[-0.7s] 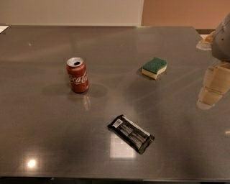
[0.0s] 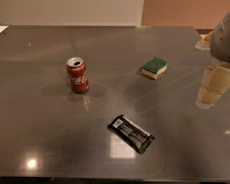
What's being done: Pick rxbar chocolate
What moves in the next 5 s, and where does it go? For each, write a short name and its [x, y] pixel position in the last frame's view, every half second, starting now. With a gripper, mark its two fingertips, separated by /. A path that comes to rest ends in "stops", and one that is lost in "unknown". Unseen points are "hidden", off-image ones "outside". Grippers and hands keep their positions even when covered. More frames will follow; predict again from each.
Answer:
robot gripper: [202, 106]/[197, 46] [187, 114]/[184, 55] [171, 124]/[172, 67] [154, 135]/[161, 80] [137, 147]/[149, 94] [130, 152]/[145, 102] [123, 157]/[140, 110] [124, 155]/[139, 114] [126, 152]/[139, 118] [127, 148]/[137, 123] [130, 141]/[135, 128]

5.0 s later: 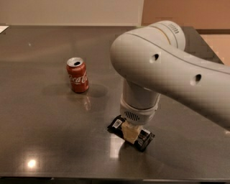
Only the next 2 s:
black chocolate rxbar: [131, 133] [134, 128] [136, 121] [137, 109] [138, 91]
robot gripper: [130, 141]/[135, 128] [133, 137]/[138, 124] [136, 129]/[141, 117] [138, 117]/[143, 105] [139, 100]/[143, 88]

